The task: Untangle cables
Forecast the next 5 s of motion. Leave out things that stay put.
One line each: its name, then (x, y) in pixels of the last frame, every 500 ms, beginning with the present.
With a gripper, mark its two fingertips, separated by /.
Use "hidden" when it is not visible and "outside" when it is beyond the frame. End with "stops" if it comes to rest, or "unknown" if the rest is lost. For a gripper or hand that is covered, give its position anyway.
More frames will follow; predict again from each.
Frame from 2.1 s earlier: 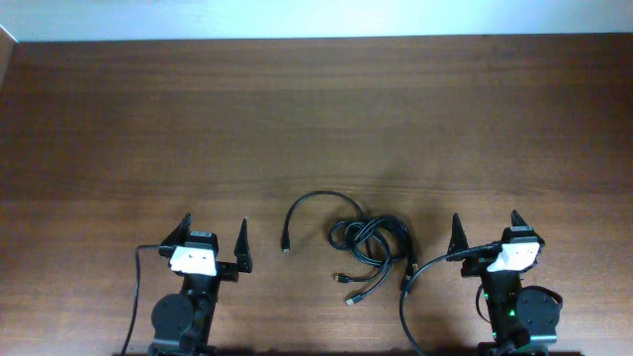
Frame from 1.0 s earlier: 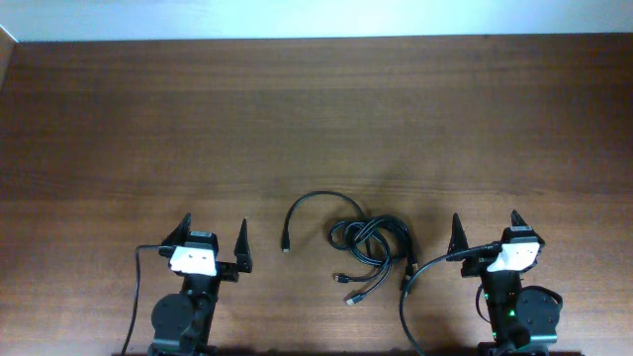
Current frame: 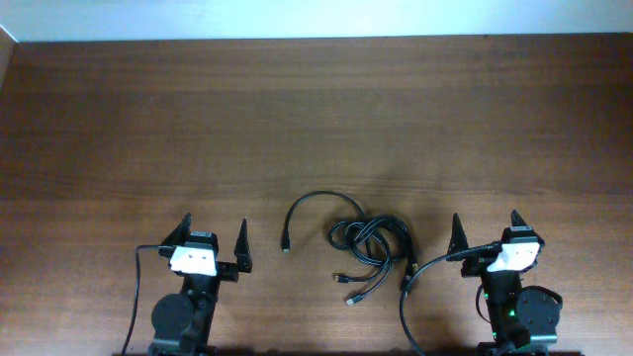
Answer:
robot's left gripper: (192, 214)/(244, 220) (192, 214)/(244, 220) (192, 214)/(244, 220) (192, 214)/(244, 220) (194, 215)/(246, 222) (211, 214)/(260, 227) (276, 205)/(314, 229) (304, 205)/(337, 236) (326, 212)/(357, 242) (317, 203)/(352, 229) (327, 208)/(356, 232)

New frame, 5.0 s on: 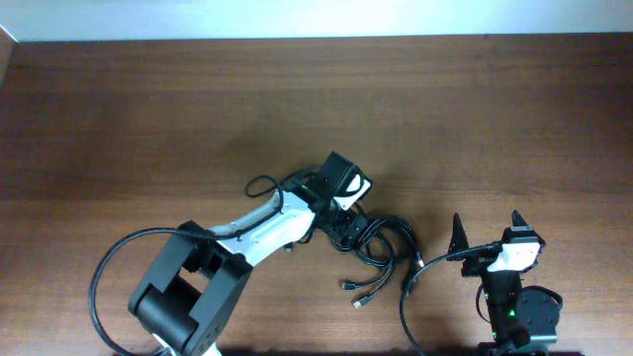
tangled black cables: (371, 244) (367, 244) (367, 244) (367, 243) (366, 235) (376, 204) (359, 196) (352, 203) (351, 216) (366, 236) (368, 225)
robot's left gripper: (327, 208)/(356, 232) (325, 216)/(346, 235) (370, 179)/(390, 222) (368, 198)/(385, 235) (378, 213)/(378, 213) (375, 180)/(375, 180) (344, 160)/(344, 160) (344, 151)/(344, 151) (349, 173)/(349, 173) (375, 200)/(375, 200) (379, 190)/(379, 190)
robot's right gripper: (457, 215)/(510, 212) (457, 215)/(510, 212) (457, 215)/(510, 212) (457, 215)/(510, 213) (457, 215)/(510, 212) (458, 214)/(512, 212) (476, 244)/(538, 234) (440, 233)/(489, 201) (407, 229)/(411, 159) (384, 244)/(375, 200) (376, 203)/(376, 203)

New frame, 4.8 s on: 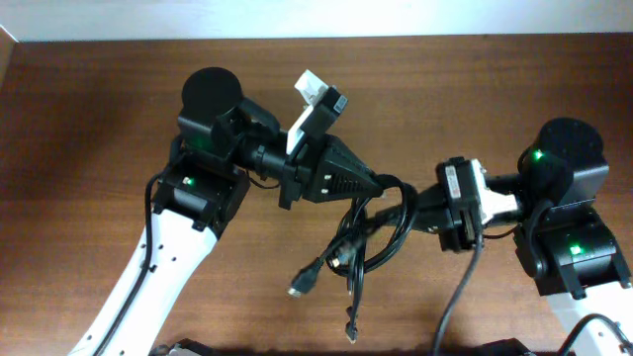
tangled black cables: (366, 237) (372, 208) (360, 206) (344, 202) (337, 194) (402, 162) (425, 164) (421, 169) (413, 172) (397, 175) (381, 140)
robot's left gripper: (380, 190)/(380, 190) (365, 176)/(365, 176) (359, 170)/(359, 170) (349, 145)/(349, 145) (333, 157)/(333, 157) (395, 123)/(395, 123) (413, 143)/(413, 143) (401, 153)/(401, 153) (389, 160)/(389, 160) (345, 131)/(345, 131) (302, 103)/(302, 103)
robot's right gripper: (379, 218)/(379, 218) (406, 185)/(406, 185) (413, 196)/(416, 191) (414, 191)/(448, 179) (417, 201)/(450, 188) (418, 198)/(439, 195) (428, 184)/(439, 185) (426, 193)/(426, 193) (414, 177)/(414, 176) (411, 178)/(411, 178) (410, 184)/(426, 182)

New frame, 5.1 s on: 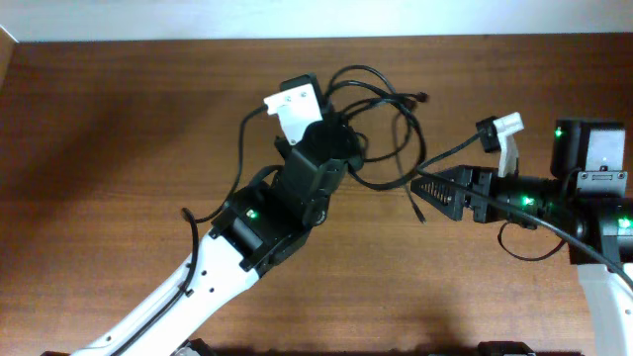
tangled black cables: (378, 131) (412, 151) (411, 166) (400, 179) (380, 162) (400, 154) (405, 164) (385, 174) (363, 176) (358, 173) (356, 182)
robot's left gripper: (326, 105)/(326, 105) (378, 129)/(378, 129) (362, 129)/(362, 129) (333, 122)/(333, 122) (316, 115)/(316, 115) (364, 109)/(364, 109) (359, 121)/(359, 121) (332, 126)/(332, 126) (305, 113)/(305, 113) (307, 119)/(307, 119) (350, 116)/(350, 116)
robot's right gripper: (414, 185)/(436, 185) (415, 178)/(437, 181) (425, 199)/(425, 199) (430, 237)/(430, 236) (414, 230)/(439, 225) (410, 188)/(432, 198) (421, 192)/(421, 192) (407, 190)/(407, 190) (393, 231)/(393, 231) (427, 217)/(441, 215) (418, 192)/(468, 194)

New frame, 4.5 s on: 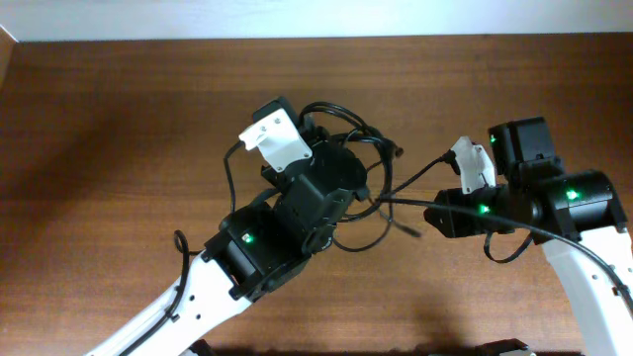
tangled black cables: (358, 173) (356, 182) (353, 191) (354, 201) (367, 217) (381, 232) (375, 241) (341, 235) (377, 223) (370, 220) (364, 217)
robot's left gripper: (307, 119)/(307, 119) (350, 116)/(350, 116) (308, 115)/(308, 115) (315, 156)/(315, 156) (358, 166)/(358, 166) (367, 167)/(367, 167) (314, 180)/(314, 180) (297, 179)/(297, 179) (364, 165)/(364, 165) (350, 158)/(350, 158) (316, 162)/(316, 162)
robot's right gripper: (427, 217)/(441, 215) (418, 192)/(468, 194) (463, 185)/(522, 198) (404, 212)/(446, 193) (396, 224)/(413, 197) (403, 209)/(404, 206) (399, 209)/(400, 209) (398, 195)/(411, 181) (407, 200)/(425, 182) (413, 191)/(414, 191) (422, 206)/(422, 206)

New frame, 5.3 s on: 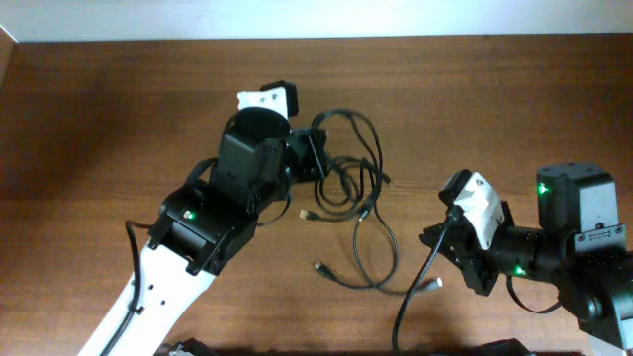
tangled black cables: (351, 196) (366, 189) (377, 182) (372, 175) (353, 181) (321, 193) (252, 213) (239, 213) (254, 199) (333, 155) (352, 157)
robot's left gripper: (323, 134)/(323, 134) (354, 124)/(354, 124) (343, 120)/(343, 120) (344, 106)/(344, 106) (343, 98)/(343, 98) (206, 143)/(206, 143) (200, 167)/(236, 144) (205, 248)/(241, 232) (248, 240)/(257, 236) (358, 158)/(358, 158) (371, 165)/(371, 165)
robot's right gripper: (423, 238)/(425, 235) (395, 199)/(429, 196) (391, 182)/(429, 196) (382, 180)/(420, 196) (370, 199)/(371, 199) (422, 198)/(422, 198) (503, 189)/(507, 193) (502, 191)/(507, 196) (503, 193)/(508, 198) (476, 193)/(484, 196) (388, 185)/(392, 177)

